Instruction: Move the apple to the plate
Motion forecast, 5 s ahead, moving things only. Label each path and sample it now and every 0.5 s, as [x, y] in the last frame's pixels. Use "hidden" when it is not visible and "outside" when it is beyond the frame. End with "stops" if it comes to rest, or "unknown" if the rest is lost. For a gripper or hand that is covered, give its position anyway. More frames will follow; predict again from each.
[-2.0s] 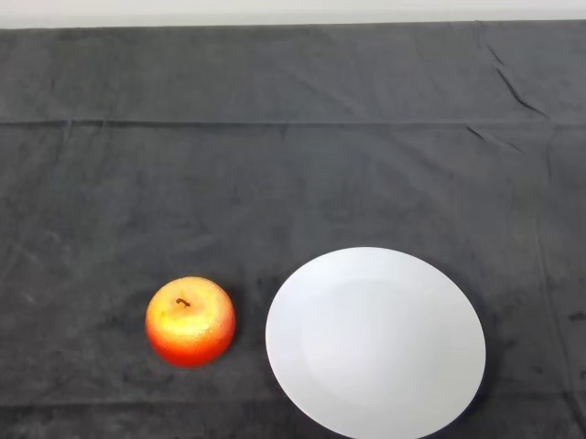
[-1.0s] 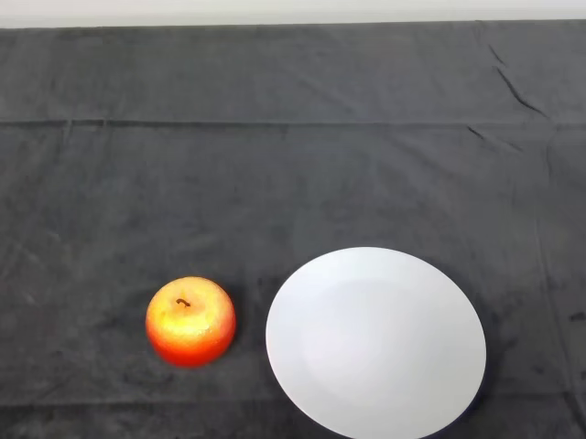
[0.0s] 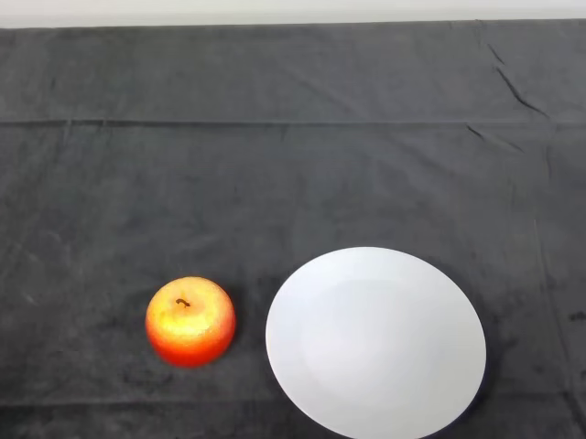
red and yellow apple: [190, 322] [190, 322] [190, 322] [190, 322] [190, 322] [190, 322] [190, 322] [190, 322] [190, 312] [185, 297] [180, 298]
robot's left hand: outside outside outside outside outside [98, 223] [164, 236] [178, 260] [169, 279] [199, 298] [193, 299]

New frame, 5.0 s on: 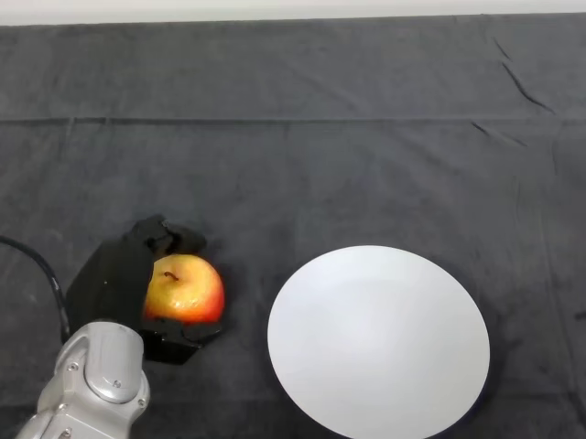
red and yellow apple: [180, 298] [223, 249] [280, 249] [338, 271] [403, 279] [424, 305] [410, 312] [407, 316] stops
robot's left hand: [193, 299] [234, 254] [292, 256] [354, 280] [417, 292] [436, 318] [416, 310] [381, 250] [272, 158] [79, 141] outside

